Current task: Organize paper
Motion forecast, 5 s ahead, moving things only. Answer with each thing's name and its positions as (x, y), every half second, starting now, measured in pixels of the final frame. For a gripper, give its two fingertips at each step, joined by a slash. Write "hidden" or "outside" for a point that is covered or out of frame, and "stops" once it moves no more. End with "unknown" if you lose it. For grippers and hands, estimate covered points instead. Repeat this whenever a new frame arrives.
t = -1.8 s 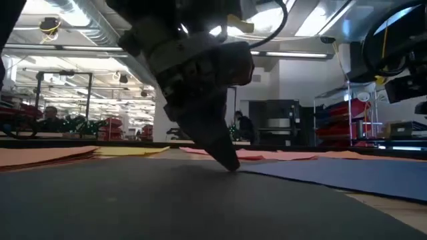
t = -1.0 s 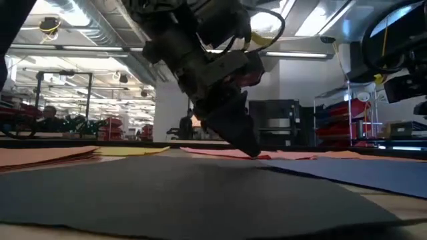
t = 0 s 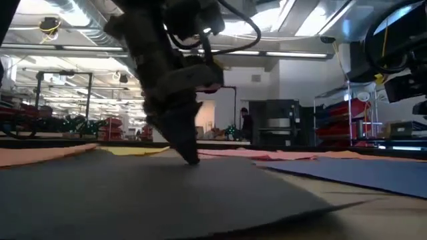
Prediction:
black paper sheet: (140, 193) (185, 197) (230, 200) (193, 200) (167, 199) stops
left gripper: (191, 164)/(197, 163) (198, 157)/(203, 155) (204, 149)/(209, 147) (167, 167)/(172, 166) (169, 145)/(173, 143) (201, 133)/(207, 130) (230, 136)/(236, 133) (256, 148)/(262, 145) (282, 160)/(288, 158) (290, 164)/(295, 161) (293, 165)/(298, 163)

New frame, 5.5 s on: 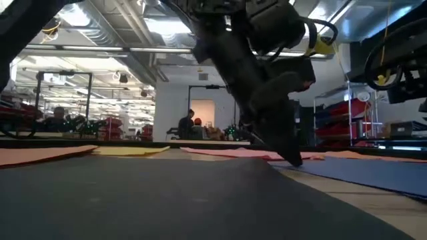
black paper sheet: (167, 199) (167, 199) (167, 199) (167, 199) (167, 199) (167, 199) (169, 199) (178, 200) (182, 200) stops
left gripper: (296, 167)/(301, 165) (284, 164)/(289, 163) (272, 162)/(277, 161) (268, 160)/(273, 159) (278, 158)/(282, 157) (265, 144)/(270, 142) (257, 147)/(262, 146) (267, 167)/(273, 165) (267, 166)/(272, 165) (268, 166)/(274, 165) (279, 167)/(284, 165)

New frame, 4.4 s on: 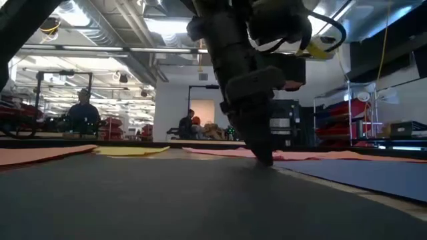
black paper sheet: (185, 200) (184, 200) (184, 200) (183, 200) (183, 200) (183, 200) (183, 200) (183, 200) (183, 200) (194, 201) (208, 201)
blue paper stack: (370, 175) (373, 175) (376, 174) (378, 174) (378, 174) (378, 174) (379, 173) (379, 175) (372, 175) stops
left gripper: (266, 166)/(272, 165) (277, 166)/(282, 165) (287, 167)/(293, 166) (296, 167)/(302, 166) (296, 167)/(302, 166) (301, 167)/(307, 166) (318, 164)/(324, 161) (330, 159)/(336, 156) (288, 149)/(294, 147) (273, 162)/(279, 161) (284, 166)/(289, 165)

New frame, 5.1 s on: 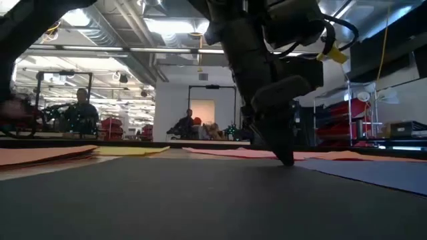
black paper sheet: (211, 201) (212, 201) (211, 201) (200, 201) (204, 201) (204, 201) (204, 201) (204, 201) (204, 201) (204, 201) (199, 201)
left gripper: (287, 166)/(292, 165) (281, 165)/(287, 164) (272, 165)/(278, 165) (282, 167)/(288, 166) (374, 126)/(380, 121) outside (351, 19)/(355, 13) (272, 42)/(276, 34) (263, 81)/(268, 73) (216, 147)/(222, 143) (178, 171)/(186, 167)

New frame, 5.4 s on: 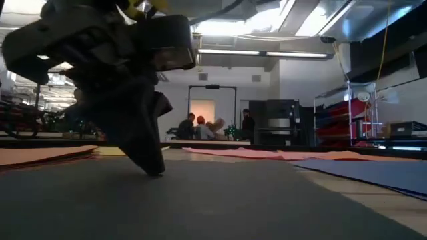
left gripper: (153, 175)/(162, 172) (176, 152)/(185, 148) (200, 130)/(208, 125) (223, 107)/(231, 101) (224, 107)/(232, 101) (236, 88)/(244, 83) (274, 115)/(281, 111) (300, 146)/(307, 143) (292, 161)/(299, 158) (289, 164)/(296, 161) (291, 167)/(297, 165)

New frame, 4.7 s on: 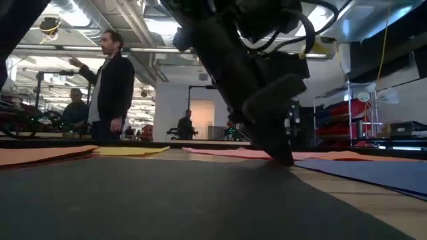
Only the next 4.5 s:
blue paper stack: (374, 174) (375, 174) (376, 174) (377, 174) (378, 173) (379, 172) (378, 175) (380, 175) (382, 175) (383, 176)
left gripper: (286, 167)/(293, 165) (293, 167)/(300, 165) (297, 167)/(303, 165) (299, 167)/(306, 165) (302, 167)/(308, 164) (305, 165)/(310, 162) (294, 157)/(300, 155) (297, 159)/(303, 157) (305, 164)/(310, 162) (306, 166)/(312, 163)

